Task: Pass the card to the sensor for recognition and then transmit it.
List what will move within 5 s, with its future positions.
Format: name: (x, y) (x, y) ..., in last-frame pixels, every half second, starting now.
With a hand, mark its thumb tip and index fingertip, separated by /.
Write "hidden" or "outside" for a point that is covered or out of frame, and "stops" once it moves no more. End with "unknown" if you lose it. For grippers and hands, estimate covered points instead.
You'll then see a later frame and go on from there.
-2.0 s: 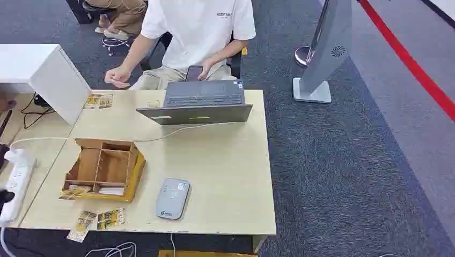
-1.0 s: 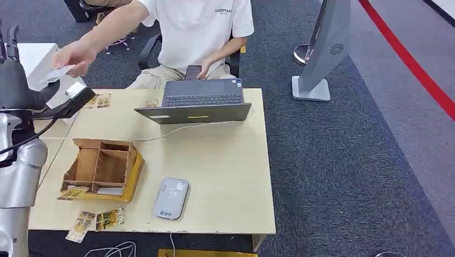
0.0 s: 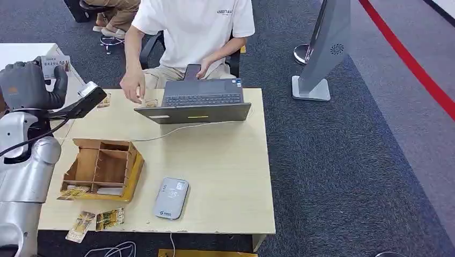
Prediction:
white ID card: (55, 67) (58, 67) (93, 96) (138, 135) (148, 148) (157, 161) (160, 176) (160, 186) (159, 189) (155, 190) (155, 192)
yellow printed ticket: (152, 106) (149, 106) (105, 106) hidden hidden (104, 196) stops
robot hand: (60, 67)/(47, 62) (61, 68)/(48, 62) (96, 97)/(84, 91) (140, 137)/(128, 130) (151, 150)/(140, 143) (160, 162)/(149, 154) (164, 177)/(155, 169) (164, 187)/(154, 179) (163, 190)/(152, 182) (160, 192)/(149, 184) (160, 194)/(150, 186)
human hand on the left: (141, 97)/(137, 102) (151, 102)/(145, 107) (103, 115)/(97, 119) (87, 176)/(79, 183) (102, 173)/(96, 179) (130, 105)/(132, 110) (129, 97)/(130, 100) stops

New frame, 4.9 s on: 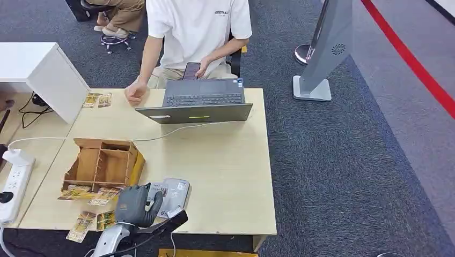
white ID card: (154, 191) (158, 194) (146, 166) (98, 95) hidden hidden hidden (115, 134) (123, 126) (131, 119) (136, 115)
robot hand: (159, 193)/(149, 185) (161, 195)/(151, 187) (149, 167)/(138, 160) (100, 96)/(89, 89) (71, 82)/(60, 68) (81, 108)/(63, 75) (106, 137)/(85, 92) (125, 191)/(116, 151) (110, 210)/(104, 172) (96, 230)/(92, 193) (83, 237)/(80, 200)
human hand on the left: (129, 97)/(132, 101) (129, 96)/(132, 100) (130, 96)/(132, 100) (108, 75)/(114, 87) (74, 63)/(79, 77) (85, 98)/(81, 107) (110, 131)/(102, 138) (121, 131)/(115, 135) (130, 121)/(122, 127) (139, 112)/(129, 119) (145, 106)/(133, 114)

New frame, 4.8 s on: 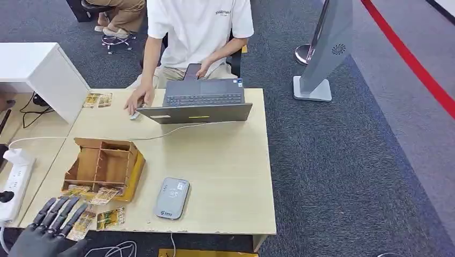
yellow printed ticket: (104, 196) (104, 196) (104, 196) (104, 196) (105, 195) (107, 191) (110, 183) (111, 156) (110, 123) (113, 115) (116, 107)
robot hand: (87, 242)/(85, 205) (78, 229)/(73, 192) (73, 215)/(64, 179) (99, 206)/(91, 168) (104, 202)/(98, 175) (103, 195)/(99, 186) (105, 189)/(102, 183) (107, 162)/(102, 156) (103, 131)/(97, 125) outside outside
human hand on the left: (145, 106)/(133, 114) (146, 106)/(133, 114) (147, 106)/(134, 114) (146, 106)/(133, 114) (146, 106)/(132, 114) (146, 106)/(132, 114) (146, 106)/(132, 114) (138, 100)/(130, 111) (127, 91)/(127, 107) (125, 95)/(125, 107) (123, 98)/(124, 106)

